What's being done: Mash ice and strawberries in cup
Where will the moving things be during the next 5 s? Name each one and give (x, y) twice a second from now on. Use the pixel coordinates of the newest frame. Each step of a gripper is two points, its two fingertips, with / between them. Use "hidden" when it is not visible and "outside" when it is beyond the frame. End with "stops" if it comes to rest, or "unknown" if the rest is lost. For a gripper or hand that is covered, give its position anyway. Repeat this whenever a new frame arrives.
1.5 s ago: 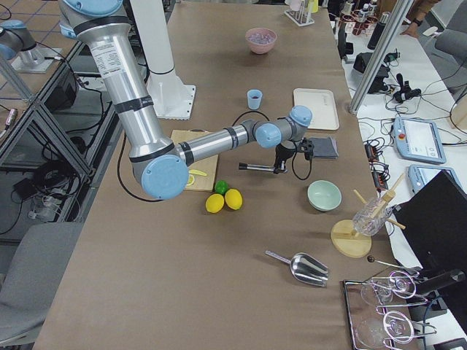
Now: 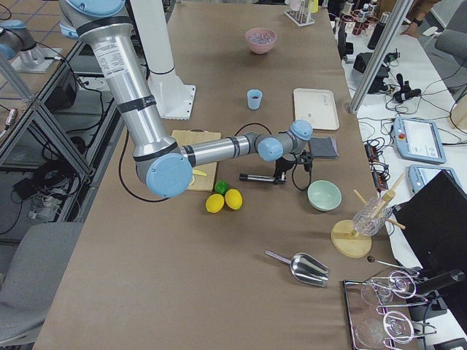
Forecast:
robot's left gripper: outside outside outside outside outside outside outside outside outside/(285, 2) outside/(272, 0) outside/(269, 0)
robot's right gripper: (275, 177)/(275, 184) (277, 169)/(278, 185) (284, 162)/(285, 178) (297, 159)/(297, 178) (295, 190)/(296, 212) (283, 220)/(283, 246) (276, 217)/(274, 243) (270, 214)/(268, 240) (269, 213)/(267, 238) stops

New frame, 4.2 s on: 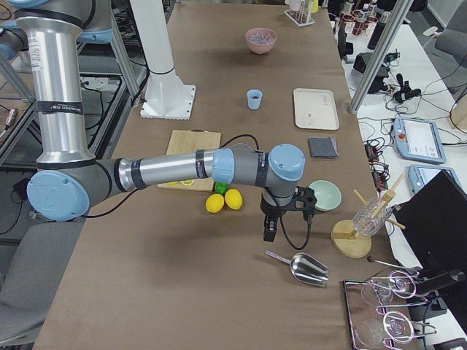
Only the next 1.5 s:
robot's left gripper: outside/(278, 1) outside/(270, 0) stops

